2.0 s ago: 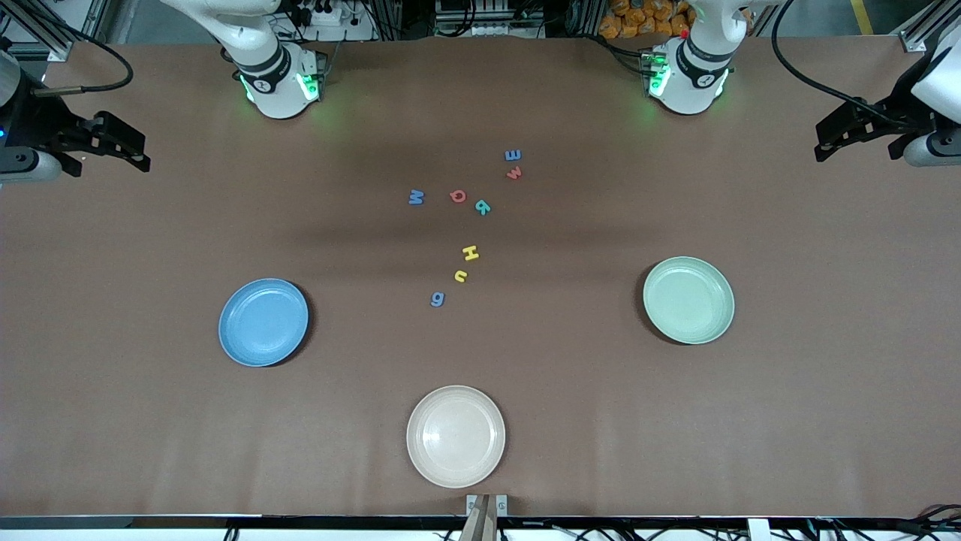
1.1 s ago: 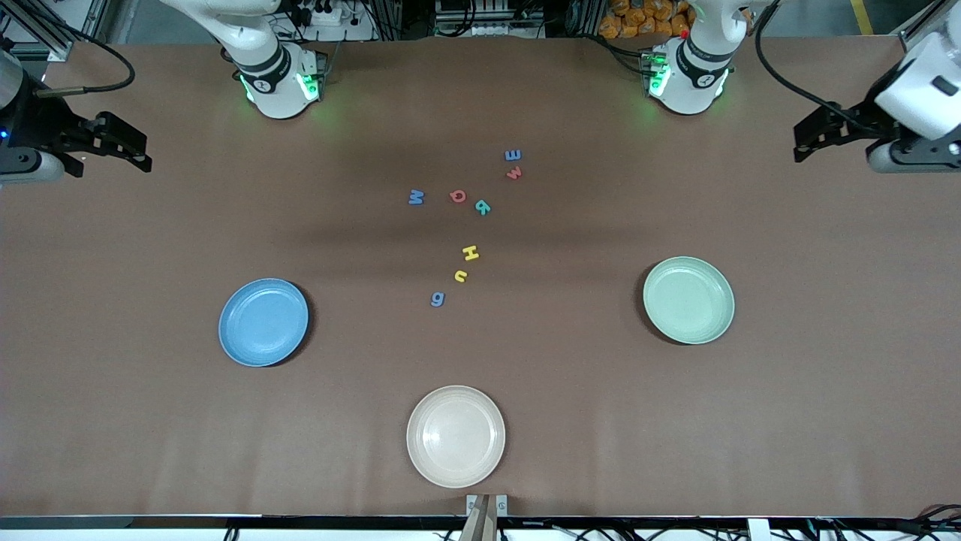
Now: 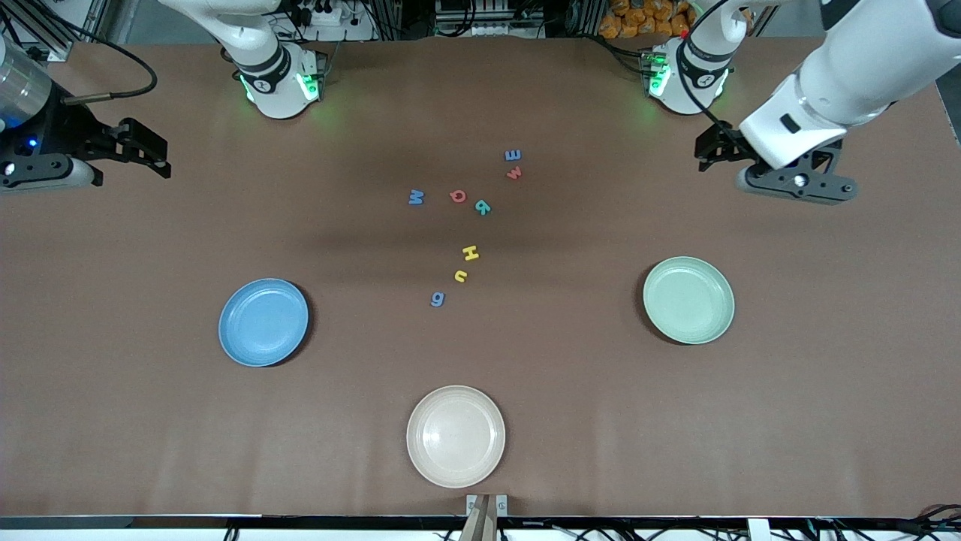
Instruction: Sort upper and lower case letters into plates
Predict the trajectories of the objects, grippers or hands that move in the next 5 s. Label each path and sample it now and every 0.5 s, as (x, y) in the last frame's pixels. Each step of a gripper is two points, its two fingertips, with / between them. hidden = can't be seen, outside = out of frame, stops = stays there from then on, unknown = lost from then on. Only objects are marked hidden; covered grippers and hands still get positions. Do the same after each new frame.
robot's left gripper: (703, 167)/(761, 176) (650, 180)/(705, 191) (573, 186)/(623, 203) (513, 171)/(554, 193) (486, 177)/(522, 200) (466, 184)/(500, 202) (468, 189)/(499, 206) (473, 199)/(500, 214) stops
robot's right gripper: (106, 181)/(169, 173) (106, 184)/(168, 177) (164, 213)/(221, 206) (211, 243)/(262, 239) (215, 252)/(262, 250) (225, 248)/(271, 244) (241, 243)/(286, 238) (250, 254)/(292, 250) (246, 265)/(288, 263) (257, 256)/(298, 252) (273, 243)/(315, 237)

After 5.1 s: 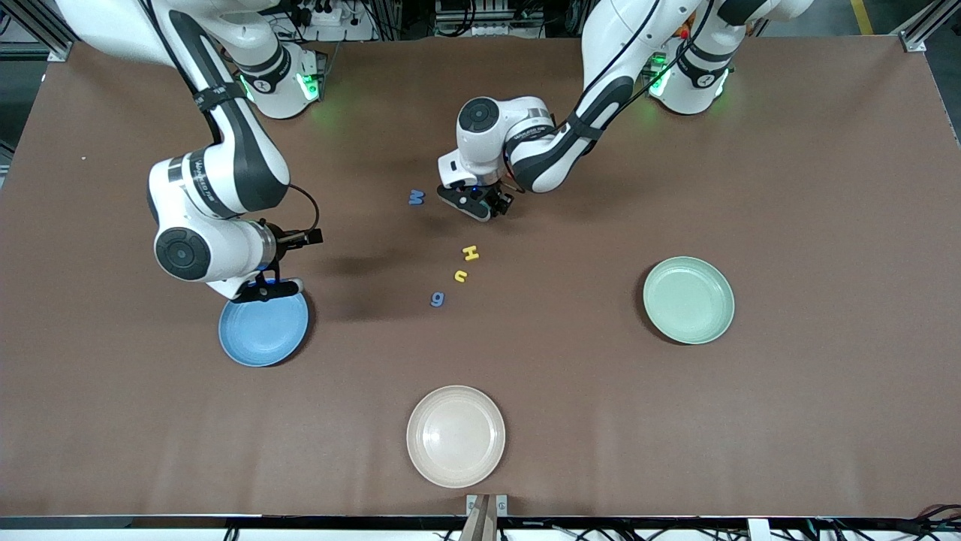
robot's left gripper: (473, 200)/(494, 212) (477, 205)/(489, 212) (505, 252)/(520, 258) (602, 306)/(620, 311) (676, 322)/(694, 327) (696, 315)/(715, 320) (683, 301)/(727, 314) (715, 288)/(769, 301) (729, 272)/(788, 284) (758, 249)/(819, 257) (763, 237)/(826, 240)
robot's right gripper: (273, 243)/(314, 237) (271, 242)/(312, 235) (275, 242)/(317, 235) (339, 236)/(380, 223) (418, 200)/(458, 190) (462, 174)/(500, 165) (484, 158)/(520, 148) (492, 148)/(527, 142) (491, 149)/(525, 145) (491, 152)/(526, 152) (494, 154)/(528, 153)

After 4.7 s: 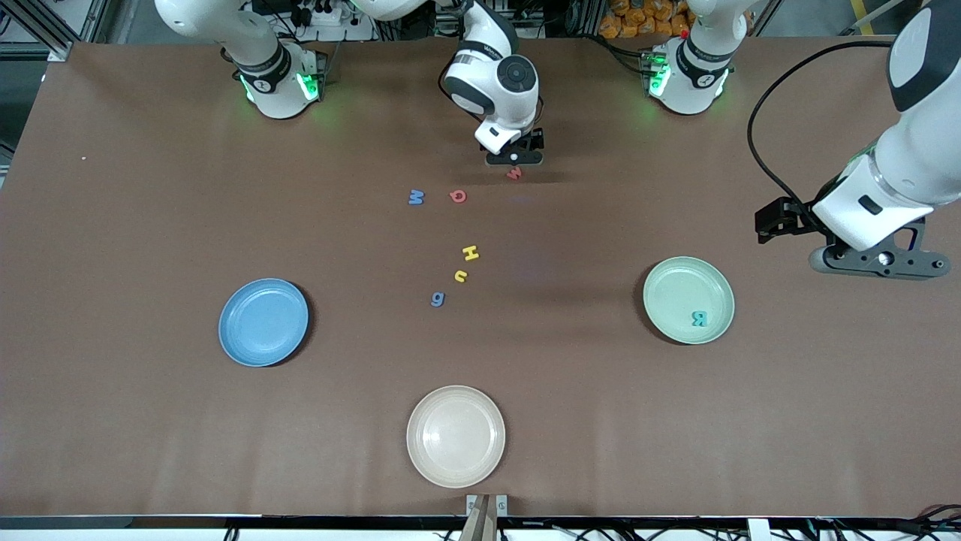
robot's left gripper: (762, 239)/(825, 244) (768, 238)/(831, 239) (771, 236)/(833, 236) (784, 234)/(846, 231) (785, 229)/(849, 225) (784, 229)/(847, 224) (779, 228)/(841, 224) (774, 227)/(837, 224) (764, 225)/(826, 223) stops
robot's right gripper: (493, 153)/(527, 152) (494, 156)/(529, 156) (494, 157)/(529, 157) (494, 165)/(529, 163) (494, 167)/(529, 166) (490, 175)/(525, 174) (486, 176)/(521, 174) (480, 175)/(515, 172) (483, 169)/(518, 166) (484, 166)/(519, 163) (490, 160)/(524, 156)

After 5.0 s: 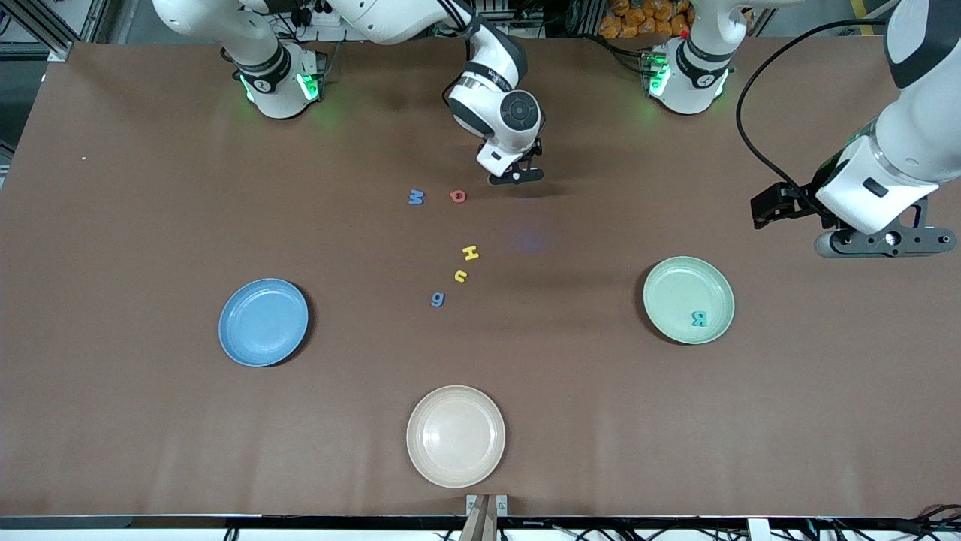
robot's left gripper: (758, 224)/(820, 223) (758, 224)/(820, 223) (758, 224)/(820, 222) (757, 223)/(819, 222) (756, 223)/(818, 222) (742, 219)/(804, 220) (648, 192)/(705, 203) (548, 183)/(601, 193) (480, 194)/(525, 211) (457, 205)/(488, 233) (460, 216)/(484, 245)
robot's right gripper: (490, 159)/(524, 155) (497, 156)/(522, 153) (503, 155)/(518, 153) (506, 167)/(521, 166) (478, 195)/(495, 195) (396, 252)/(414, 251) (306, 297)/(324, 294) (259, 317)/(278, 312) (243, 322)/(284, 310) stops

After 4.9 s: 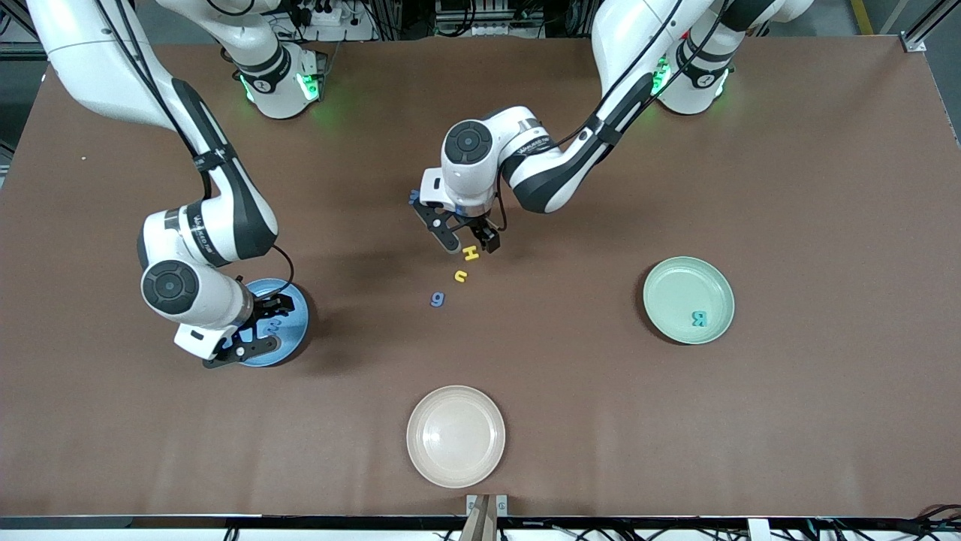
yellow letter H: (470, 252) (470, 252) (470, 252) (470, 252) (472, 254) (478, 260) hidden hidden (661, 301) stops
robot's left gripper: (458, 216)/(483, 245) (460, 227)/(479, 257) (460, 236)/(475, 267) (464, 241)/(477, 268) (466, 250)/(472, 264) (477, 258)/(484, 269) (544, 281)/(554, 292) (671, 308)/(684, 317) (667, 294)/(681, 300) (663, 300)/(704, 313) (701, 319)/(750, 335)
robot's right gripper: (240, 325)/(283, 312) (243, 324)/(285, 312) (245, 324)/(287, 312) (252, 321)/(293, 309) (255, 320)/(296, 308) (265, 316)/(306, 303) (320, 298)/(358, 280) (398, 258)/(433, 238) (467, 211)/(501, 192) (487, 187)/(520, 170) (490, 183)/(521, 163)

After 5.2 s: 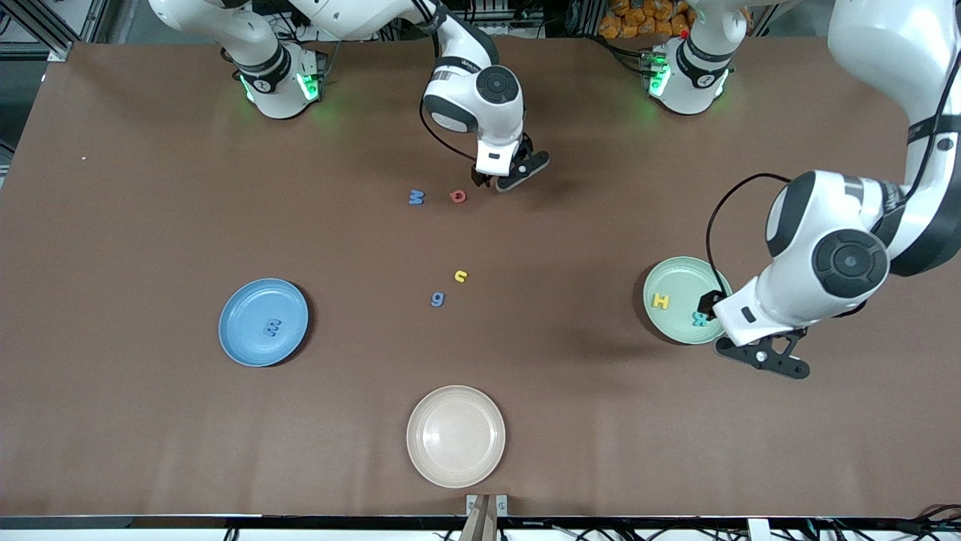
robot's left gripper: (710, 318)/(761, 334) (721, 303)/(777, 318) (721, 296)/(778, 307) (719, 286)/(777, 294) (749, 268)/(806, 272) (755, 242)/(814, 245) (763, 232)/(820, 233) (769, 222)/(824, 222) (771, 219)/(827, 218) (773, 210)/(829, 209) (773, 203)/(830, 203)
robot's right gripper: (487, 184)/(517, 164) (488, 182)/(518, 163) (488, 185)/(517, 167) (489, 189)/(517, 171) (490, 187)/(518, 169) (492, 185)/(521, 167) (494, 186)/(522, 168) (499, 186)/(520, 172) (505, 184)/(517, 177) (505, 184)/(516, 178) (498, 187)/(509, 182)

